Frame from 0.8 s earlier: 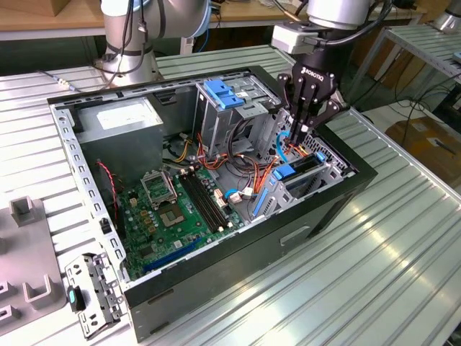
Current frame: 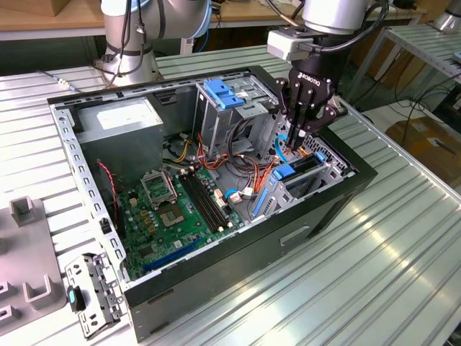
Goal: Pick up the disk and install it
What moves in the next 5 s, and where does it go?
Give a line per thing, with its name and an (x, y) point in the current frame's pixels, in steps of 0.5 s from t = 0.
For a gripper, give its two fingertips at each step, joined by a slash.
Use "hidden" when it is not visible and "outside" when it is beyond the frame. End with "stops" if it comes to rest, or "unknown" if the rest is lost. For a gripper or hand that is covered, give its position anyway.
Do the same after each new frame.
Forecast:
gripper: (296, 142)/(298, 144) (296, 142)/(298, 144) (298, 145)/(301, 147) (301, 148)/(304, 150) (303, 148)/(305, 150) (303, 150)/(306, 152) stops

